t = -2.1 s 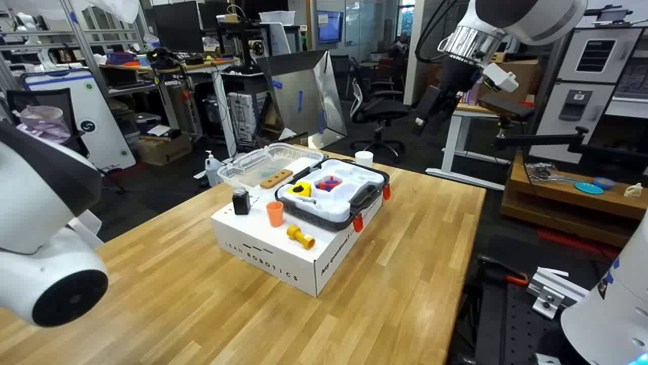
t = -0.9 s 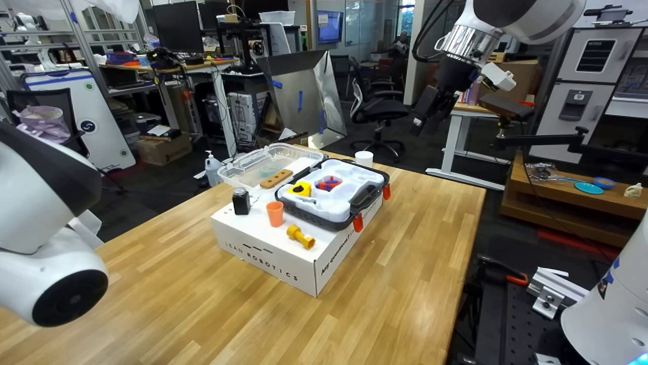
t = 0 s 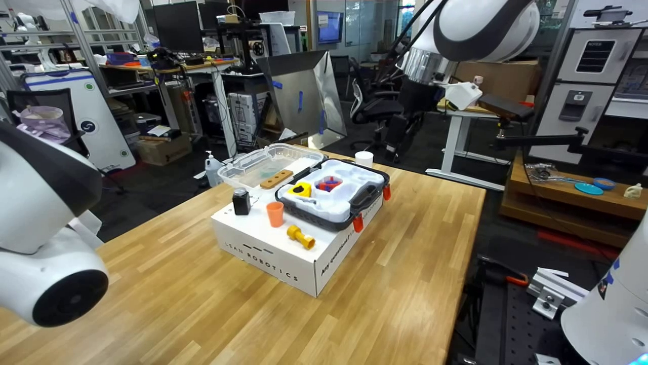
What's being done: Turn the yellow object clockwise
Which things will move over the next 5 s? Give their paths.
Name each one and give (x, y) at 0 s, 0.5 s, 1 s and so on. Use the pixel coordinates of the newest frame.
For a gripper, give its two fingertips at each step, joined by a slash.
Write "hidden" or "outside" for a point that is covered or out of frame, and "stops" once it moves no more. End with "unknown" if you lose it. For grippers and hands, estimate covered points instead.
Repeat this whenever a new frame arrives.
gripper: (403, 149)/(389, 160) (401, 149)/(388, 161) (376, 155)/(358, 170) (367, 158)/(347, 173) (365, 160)/(343, 175) (342, 165)/(316, 184) (320, 183)/(291, 206) (317, 186)/(288, 209) (317, 191)/(286, 213) (319, 208)/(288, 229) (308, 216)/(278, 239)

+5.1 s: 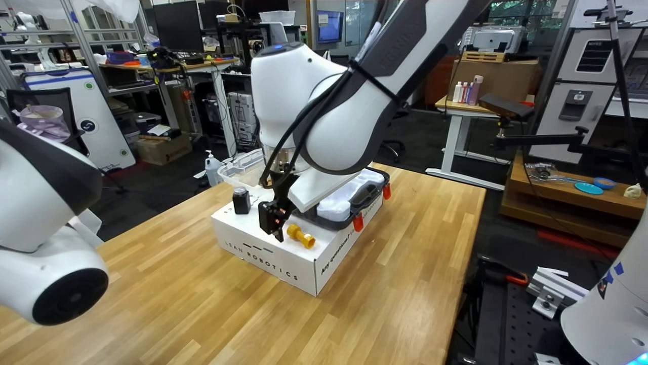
gripper: (309, 216)/(280, 239) (312, 219)/(282, 242) (313, 220)/(284, 244) (313, 219)/(285, 242) (308, 223)/(280, 246) (309, 225)/(286, 243) (302, 233)/(293, 241) (300, 229)/(291, 236) stops

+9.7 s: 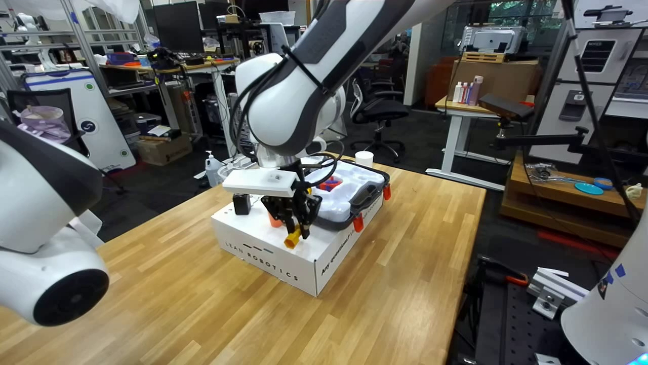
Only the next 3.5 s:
gripper: (305, 235)/(293, 234) (304, 235)/(293, 234) (305, 236)/(293, 234) (306, 238)/(294, 236) (305, 238)/(294, 236) (306, 234)/(295, 232) (312, 234)/(289, 230) (314, 229)/(280, 225)

